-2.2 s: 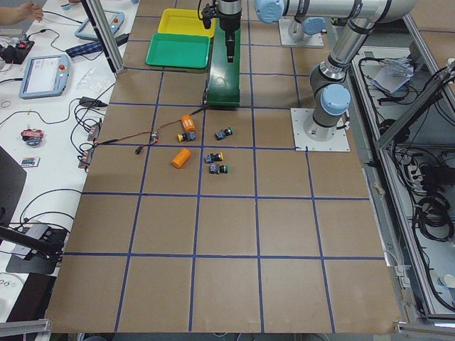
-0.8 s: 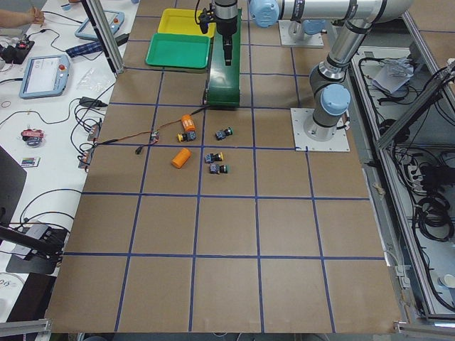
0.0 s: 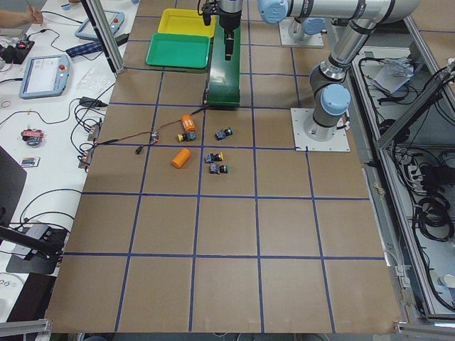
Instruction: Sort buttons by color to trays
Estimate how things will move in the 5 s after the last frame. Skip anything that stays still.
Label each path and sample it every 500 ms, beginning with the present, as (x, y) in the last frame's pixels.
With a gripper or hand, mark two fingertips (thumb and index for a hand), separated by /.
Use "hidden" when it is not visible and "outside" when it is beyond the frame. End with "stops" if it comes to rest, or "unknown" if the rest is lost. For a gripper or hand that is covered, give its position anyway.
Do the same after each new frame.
robot's left gripper: (228, 61)/(227, 46) (234, 59)/(233, 45) (236, 60)/(236, 45) (236, 68)/(234, 52) (229, 90)/(227, 74) (213, 118)/(215, 101) (199, 135)/(203, 119) (186, 147)/(195, 132) (180, 155)/(191, 141) (177, 160)/(188, 145) (177, 162)/(188, 148)

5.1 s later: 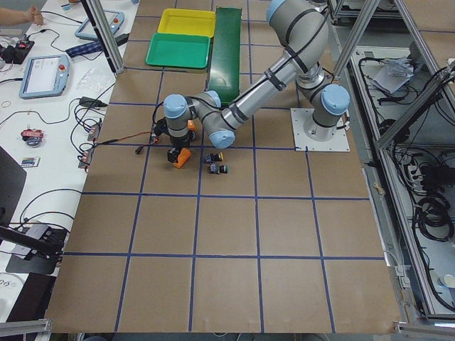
plain orange cylinder: (182, 158) (182, 158) (181, 158) (182, 158) (183, 154) (189, 139) (202, 115) (214, 90) (218, 87) (221, 89) (224, 90)
robot's left gripper: (177, 162)/(188, 148) (176, 163)/(186, 149) (175, 163)/(186, 149) (176, 165)/(186, 151) (178, 163)/(188, 150) (186, 142)/(191, 127) (206, 112)/(206, 96) (217, 94)/(215, 80) (223, 93)/(222, 79) (224, 95)/(224, 82) (224, 96)/(224, 83)

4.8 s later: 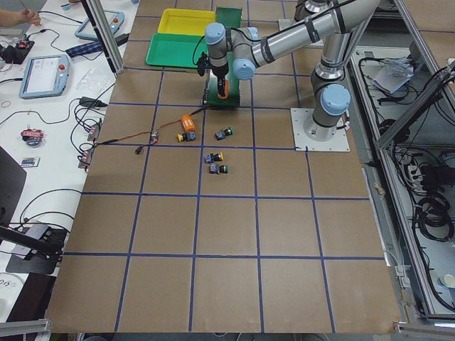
plain orange cylinder: (223, 90) (225, 90) (223, 87) hidden hidden hidden hidden (223, 72) (223, 69) (224, 67) (224, 64)
robot's left gripper: (223, 96)/(224, 83) (224, 95)/(225, 81) (220, 90)/(221, 76) (211, 92)/(211, 77) (200, 105)/(198, 89) (192, 119)/(189, 104) (187, 128)/(184, 113) (186, 130)/(182, 115) (189, 130)/(184, 116) stops

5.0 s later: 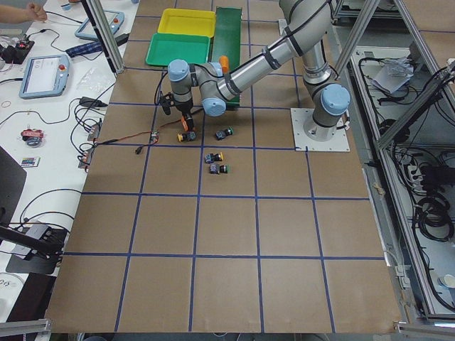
plain orange cylinder: (224, 65) (224, 62) (224, 59) (225, 57) (225, 55) (225, 52) (225, 49) hidden hidden hidden hidden
orange cylinder with white print: (188, 124) (188, 124) (188, 123) (188, 123) (188, 123) (188, 123) (187, 122) (195, 113) (203, 104) (211, 95) (214, 93)
person's hand: (41, 9)/(46, 15) (41, 9)/(46, 15) (40, 9)/(46, 15) (40, 9)/(46, 15) (41, 9)/(46, 15) (41, 9)/(47, 16) (44, 9)/(50, 16) (47, 9)/(52, 13) (50, 8)/(55, 11) (52, 7)/(58, 9) (47, 7)/(53, 11)
robot's left gripper: (191, 129)/(185, 115) (191, 130)/(185, 116) (191, 129)/(185, 115) (190, 128)/(185, 114) (190, 129)/(185, 115) (190, 129)/(185, 115) (190, 129)/(185, 117) (188, 124)/(183, 110) (197, 107)/(194, 94) (213, 98)/(212, 85) (217, 97)/(216, 84)

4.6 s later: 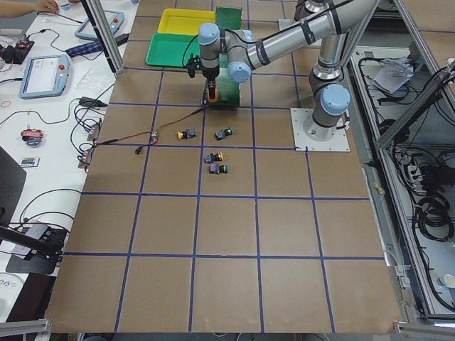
plain orange cylinder: hidden hidden hidden hidden hidden (226, 28) (226, 26) (227, 24) (227, 22) (227, 20) (227, 18)
orange cylinder with white print: (212, 94) (215, 93) (218, 91) (220, 87) (220, 83) (220, 80) (221, 77) (221, 74) (221, 71) (221, 69) hidden
yellow-capped push button: (187, 134) (187, 134) (187, 134) (187, 134) (187, 134) (187, 134) (187, 134) (187, 134) (187, 131) (193, 122) (206, 107)
person's hand: (53, 7)/(58, 9) (47, 7)/(52, 11) (41, 8)/(46, 13) (36, 14)/(41, 17) (31, 19)/(35, 22) (27, 22)/(31, 25) stops
robot's left gripper: (213, 98)/(213, 85) (217, 97)/(217, 84) (219, 95)/(219, 81) (217, 89)/(218, 74) (208, 100)/(206, 85) (198, 115)/(195, 99) (189, 130)/(187, 115) (188, 140)/(186, 125) (191, 136)/(190, 129) (195, 124)/(194, 118) (215, 100)/(215, 93)

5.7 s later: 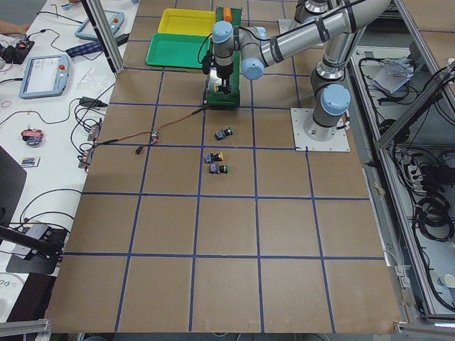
plain orange cylinder: (227, 15) (227, 13) (227, 11) (228, 9) (228, 6) stops
yellow-capped push button: (223, 89) (222, 89) (221, 90) hidden hidden hidden hidden (222, 74) hidden hidden hidden
green-capped push button: (224, 134) (224, 134) (224, 134) (224, 134) (224, 134) (224, 134) (224, 134) (224, 134) (221, 128) (216, 117) (213, 109)
robot's left gripper: (227, 94)/(227, 88) (226, 96)/(226, 90) (223, 97)/(224, 86) (220, 94)/(221, 80) (219, 109)/(218, 95) (221, 130)/(218, 115) (223, 137)/(219, 122) (224, 141)/(220, 127) (223, 140)/(221, 133) (215, 131)/(214, 124) (210, 101)/(210, 95)

